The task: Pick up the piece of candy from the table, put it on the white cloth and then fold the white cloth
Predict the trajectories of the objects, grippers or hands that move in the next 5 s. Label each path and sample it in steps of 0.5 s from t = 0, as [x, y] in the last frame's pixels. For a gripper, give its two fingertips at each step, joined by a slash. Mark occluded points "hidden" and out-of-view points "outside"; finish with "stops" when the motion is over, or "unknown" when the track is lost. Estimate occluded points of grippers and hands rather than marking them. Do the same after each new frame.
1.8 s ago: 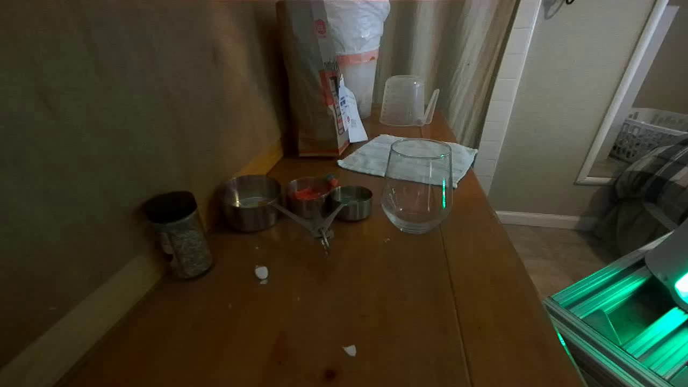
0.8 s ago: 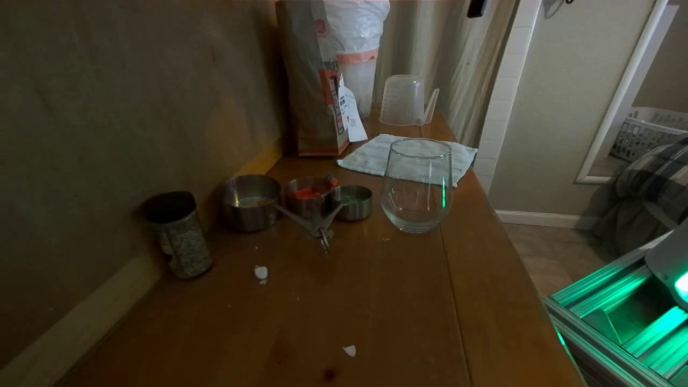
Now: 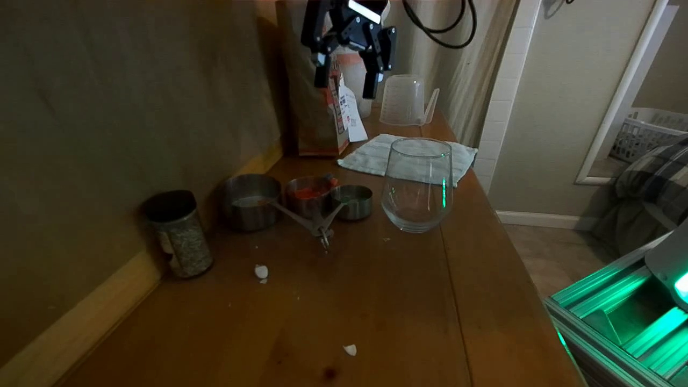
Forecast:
gripper: [369, 99]/[326, 89] [350, 127]/[308, 124] [352, 147]/[313, 152] [345, 162]/[322, 166] [334, 175]/[330, 176] [335, 170]/[324, 172] [344, 172]/[319, 177] [340, 178]/[322, 182] [335, 179]/[326, 181] [336, 177]/[328, 179] [340, 169]/[336, 169]

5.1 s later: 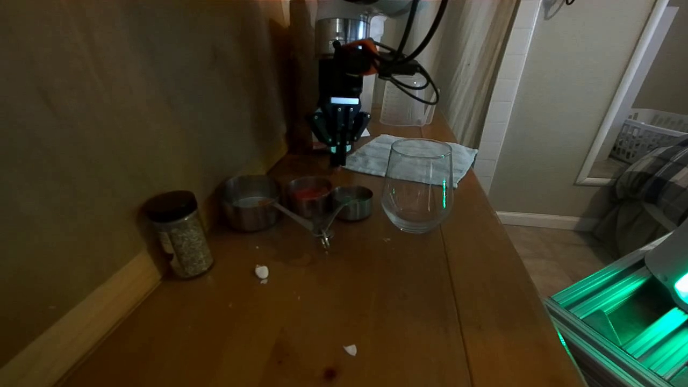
small wrapped candy: [337, 167] [342, 149] [373, 135] [388, 145] [402, 155] [405, 157] [405, 158] [403, 157] stops
gripper: [341, 165]/[337, 165] [343, 146]/[340, 146] [376, 134]/[373, 134] [410, 134]/[407, 134] [422, 136]/[405, 138] [434, 144]/[405, 148] [445, 156]/[408, 163] [445, 158]/[407, 164] [438, 158]/[396, 159] [438, 157]/[396, 155] [436, 152]/[394, 149]

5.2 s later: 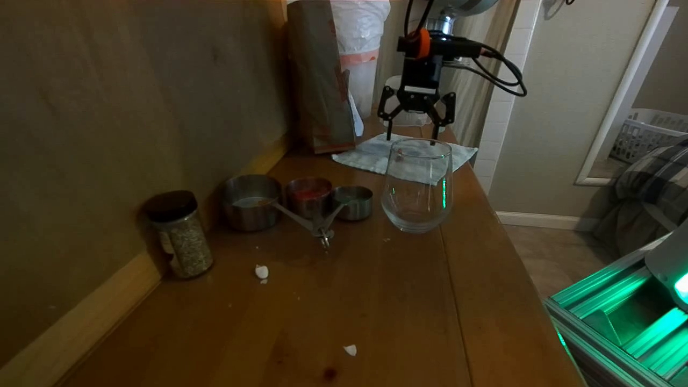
gripper: [432, 145]/[391, 141] [428, 119]/[387, 115] [413, 95]/[371, 90] [401, 95]/[358, 95] [386, 118]/[344, 122] [373, 136]/[332, 143] [365, 142]/[326, 150] [357, 147]/[326, 154] [352, 150]/[338, 154] [360, 145]/[327, 153] [360, 150]/[327, 158]

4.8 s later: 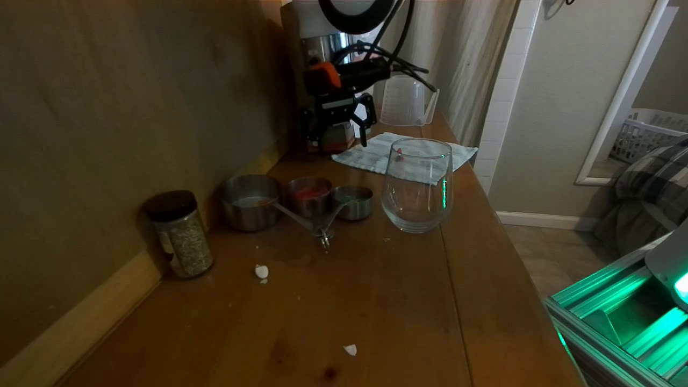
white cloth: [406, 157] [407, 157] [408, 157] [412, 156] [415, 155] [419, 155] [424, 156] [428, 156] [433, 156] stops
gripper: [362, 145]/[324, 155] [353, 153]/[332, 159] [343, 156]/[341, 157] [351, 148]/[350, 148] [360, 126]/[358, 127] [380, 124]/[378, 125] [407, 120]/[405, 121] [431, 122]/[429, 123] [451, 127]/[449, 127] [461, 134]/[459, 134] [467, 135]/[465, 136]

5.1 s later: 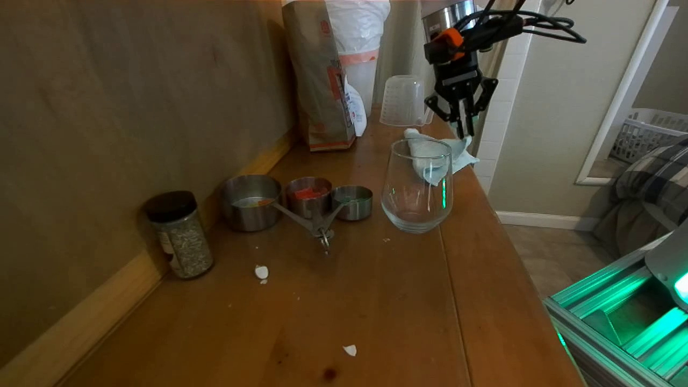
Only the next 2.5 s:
gripper: [470, 135]/[462, 137] [480, 125]/[449, 134] [487, 104]/[444, 117] [486, 95]/[442, 105] [477, 63]/[432, 67] [481, 33]/[434, 36]

